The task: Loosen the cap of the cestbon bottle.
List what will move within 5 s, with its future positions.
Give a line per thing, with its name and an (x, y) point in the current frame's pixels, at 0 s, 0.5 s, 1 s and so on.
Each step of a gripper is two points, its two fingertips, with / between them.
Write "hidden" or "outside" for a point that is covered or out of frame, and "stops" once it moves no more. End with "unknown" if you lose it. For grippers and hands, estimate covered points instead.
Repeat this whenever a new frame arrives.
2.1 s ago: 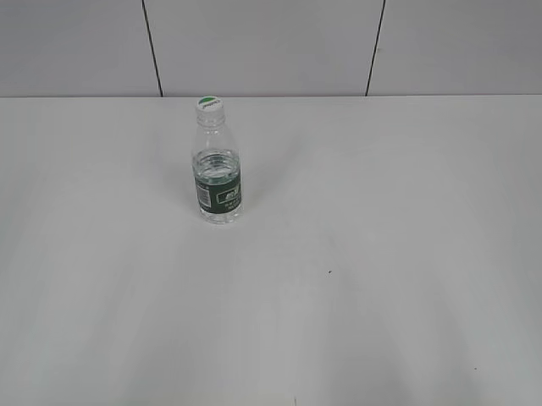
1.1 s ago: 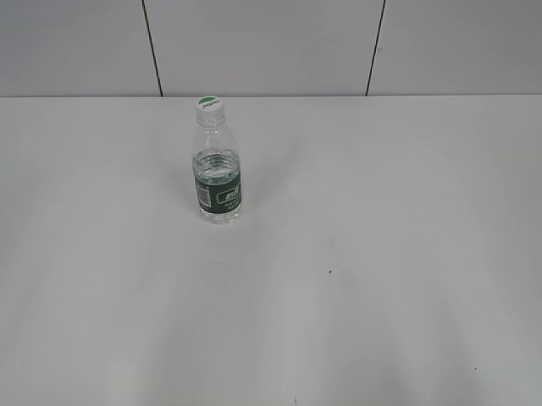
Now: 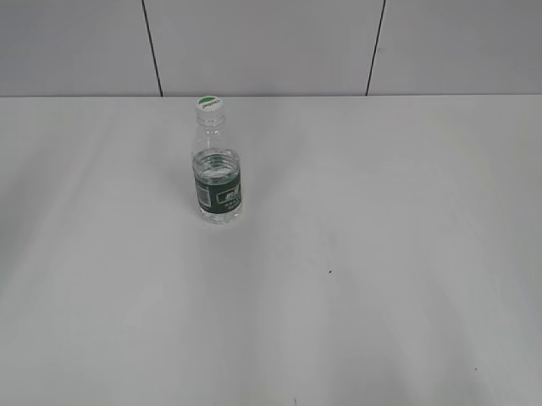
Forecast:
robot's left gripper: outside (8, 47)/(52, 53) (114, 144)/(144, 157) (132, 180)/(159, 196) (167, 177)/(192, 199) (195, 174)/(224, 196) (223, 151)/(250, 171) (230, 158)/(257, 176) (227, 160)/(254, 177) (223, 162)/(250, 178) (227, 165)/(246, 176)

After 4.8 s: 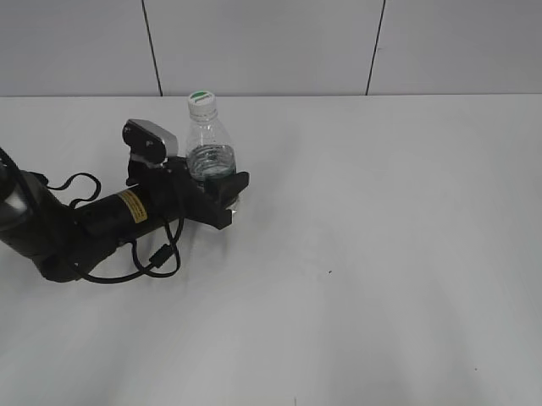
clear Cestbon water bottle: (211, 162) (222, 174) (244, 200) (254, 214) stops
white and green bottle cap: (202, 101) (216, 113) (242, 133) (254, 148) stops
robot's left gripper: (227, 165)/(246, 176) (240, 175)/(256, 191) (267, 204)/(277, 225) (277, 219)/(287, 241) stops
robot's right gripper: outside outside outside outside outside outside outside outside outside (427, 29)/(481, 34) (283, 78)/(336, 75)

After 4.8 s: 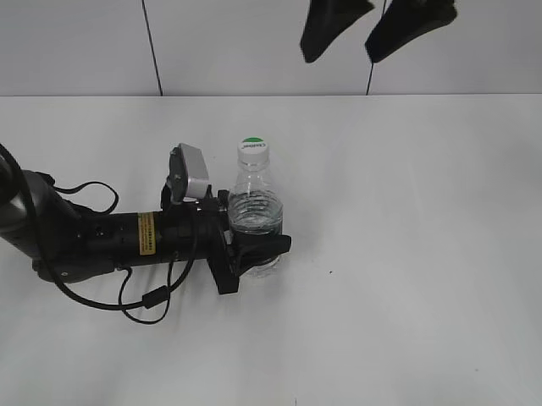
white and green bottle cap: (253, 149) (253, 149) (253, 149) (254, 149) (254, 149) (254, 144) (256, 131) (257, 119) (334, 39) (425, 46) (468, 150)
robot's right gripper: (311, 53)/(365, 53) (251, 116)/(303, 112) (233, 129)/(284, 124) (231, 149)/(279, 143) (240, 148)/(265, 145) (243, 152)/(261, 141) (250, 153)/(250, 134) (258, 135)/(250, 113) (320, 24)/(341, 8) (409, 48)/(435, 41) (477, 163)/(501, 160)

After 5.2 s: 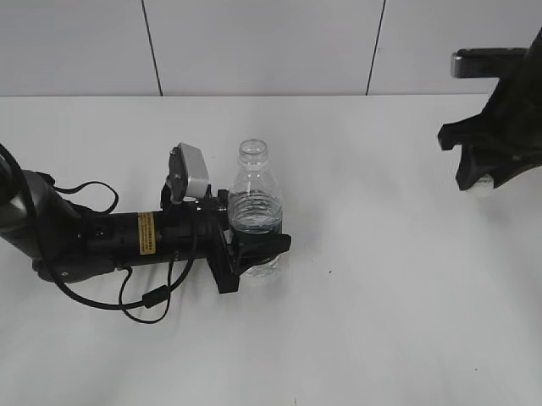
white and green bottle cap: (480, 185) (443, 217) (438, 216) (436, 219) hidden (436, 219) stops
robot's left gripper: (278, 217)/(288, 238) (278, 217)/(288, 239) (278, 217)/(288, 239) (278, 217)/(288, 239) (278, 217)/(288, 239) (274, 213)/(290, 242) (278, 161)/(295, 188) (275, 78)/(295, 99) outside outside outside
robot's right gripper: (462, 185)/(485, 182) (429, 216)/(449, 214) (426, 214)/(445, 212) (426, 216)/(449, 212) (427, 236)/(468, 227) (431, 225)/(470, 214) (433, 212)/(472, 201) (435, 206)/(475, 195) (456, 177)/(499, 166) (476, 165)/(522, 153) (484, 158)/(531, 146)

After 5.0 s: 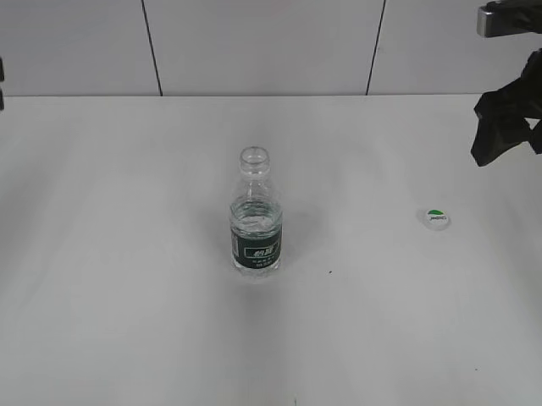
robot's right gripper: (484, 158)/(531, 146) (520, 155)/outside (529, 164)/outside outside outside stops

